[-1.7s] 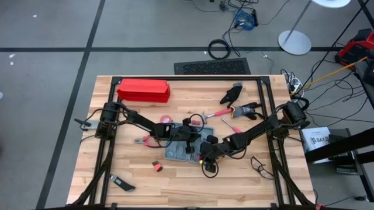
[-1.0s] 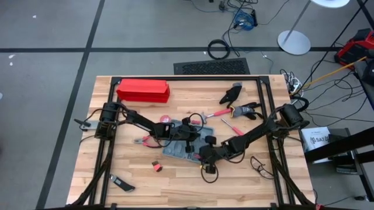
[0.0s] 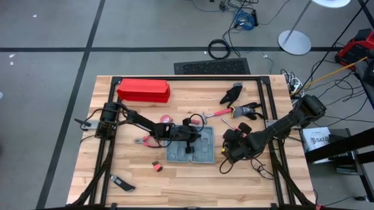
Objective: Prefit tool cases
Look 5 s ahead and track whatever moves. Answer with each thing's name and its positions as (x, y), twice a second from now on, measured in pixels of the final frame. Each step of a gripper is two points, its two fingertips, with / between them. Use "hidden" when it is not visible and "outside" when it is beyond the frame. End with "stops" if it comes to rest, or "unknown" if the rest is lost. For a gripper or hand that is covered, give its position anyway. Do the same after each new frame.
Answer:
pink bit holder: (237, 131) hidden hidden hidden hidden hidden hidden (227, 143) stops
robot's left gripper: (200, 137)/(200, 137) (202, 136)/(202, 136) (183, 140)/(183, 140) (184, 146)/(184, 146) (188, 149)/(188, 149) (189, 149)/(189, 149) stops
robot's right gripper: (225, 140)/(229, 134) (217, 141)/(222, 133) (204, 146)/(207, 138) (197, 151)/(200, 145) (197, 150)/(200, 145) (194, 151)/(197, 147) (195, 156)/(197, 152) (198, 159)/(200, 155) (199, 154)/(202, 150) (197, 151)/(200, 147) (196, 152)/(199, 148)

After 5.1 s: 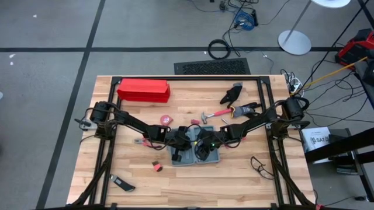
robot's right gripper: (194, 152)/(197, 148) (185, 153)/(187, 149) (199, 157)/(202, 152) (197, 154)/(200, 150) (195, 155)/(198, 150) (194, 155)/(197, 150) (191, 156)/(193, 151) (193, 158)/(193, 152) (201, 151)/(200, 146) (200, 153)/(199, 148) (198, 150)/(196, 146)

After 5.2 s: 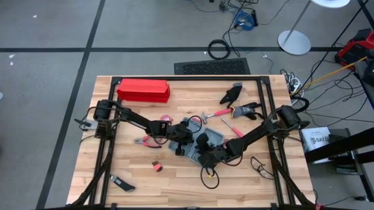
gray-blue molded tool case: (197, 143) (197, 143) (196, 142) (195, 140) (195, 137) (195, 134) (197, 131) (198, 130) (195, 132) (192, 134) (189, 137)
pink bit holder: (196, 120) (196, 120) (197, 119) (198, 118) (199, 116) (199, 113) (201, 111) stops
robot's left gripper: (192, 144)/(192, 144) (193, 144)/(193, 144) (192, 144)/(192, 144) (192, 144)/(192, 144) (192, 144)/(192, 144) (192, 141)/(192, 141) (182, 133)/(182, 133) (184, 137)/(184, 137) (184, 139)/(184, 139) (183, 144)/(183, 144) (182, 148)/(182, 148)
robot's right gripper: (199, 149)/(196, 145) (201, 147)/(199, 143) (197, 146)/(195, 142) (196, 143)/(194, 139) (196, 142)/(194, 138) (195, 140)/(194, 136) (195, 136)/(193, 132) (193, 134)/(192, 130) (193, 133)/(192, 128) (192, 136)/(191, 134) (189, 138)/(188, 136)

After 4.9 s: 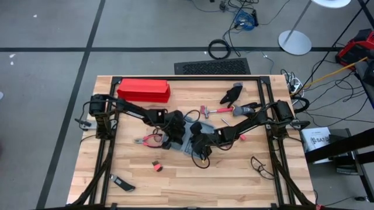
gray-blue molded tool case: (189, 136) (190, 137) (190, 138) (192, 138) (193, 137) (194, 137) (196, 138) stops
robot's left gripper: (182, 147)/(182, 147) (185, 148)/(185, 148) (186, 147)/(186, 147) (187, 141)/(187, 141) (181, 117)/(181, 118) (173, 110)/(173, 115) (170, 114)/(170, 119) (171, 114)/(171, 120) (171, 119)/(171, 125) (173, 118)/(173, 124) (175, 116)/(175, 122)
robot's right gripper: (189, 138)/(188, 136) (184, 136)/(183, 133) (185, 136)/(185, 135) (198, 131)/(198, 131) (193, 134)/(194, 129) (187, 138)/(188, 131) (188, 136)/(189, 135) (200, 130)/(201, 129) (224, 130)/(225, 129) (222, 132)/(225, 130) (219, 129)/(221, 126)

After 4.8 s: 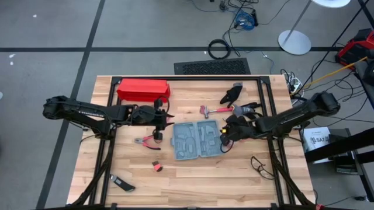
robot's left gripper: (175, 118)/(174, 123) (168, 108)/(170, 112) (161, 111)/(163, 116) (159, 128)/(160, 132) (154, 143)/(155, 147) (146, 146)/(147, 149) (149, 145)/(151, 149) (152, 143)/(156, 150) (155, 146)/(159, 153) (156, 145)/(159, 151) (159, 133)/(163, 139)
robot's right gripper: (220, 130)/(222, 128) (218, 123)/(220, 119) (218, 108)/(219, 104) (212, 101)/(213, 97) (198, 106)/(198, 103) (185, 116)/(184, 113) (202, 109)/(201, 106) (219, 103)/(219, 99) (218, 112)/(217, 107) (221, 114)/(221, 111) (219, 110)/(219, 110)

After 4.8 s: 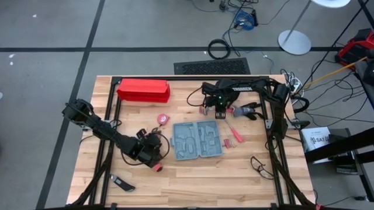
pink-handled hammer: (219, 111) (219, 113) (219, 114) (220, 114) (220, 116) (215, 124) (211, 122) stops
robot's left gripper: (157, 140)/(161, 146) (161, 124)/(164, 131) (161, 124)/(164, 130) (162, 124)/(165, 130) (162, 124)/(166, 131) (162, 125)/(166, 132) (162, 125)/(166, 132) (188, 114)/(192, 121) (215, 111)/(219, 118) (208, 116)/(213, 122) (208, 120)/(213, 126)
robot's right gripper: (219, 113)/(220, 111) (221, 114)/(221, 114) (214, 111)/(214, 108) (218, 116)/(219, 109) (217, 116)/(218, 114) (213, 114)/(213, 114) (214, 114)/(214, 113) (232, 120)/(233, 117) (249, 120)/(250, 117) (252, 123)/(253, 120) (251, 130)/(251, 127)

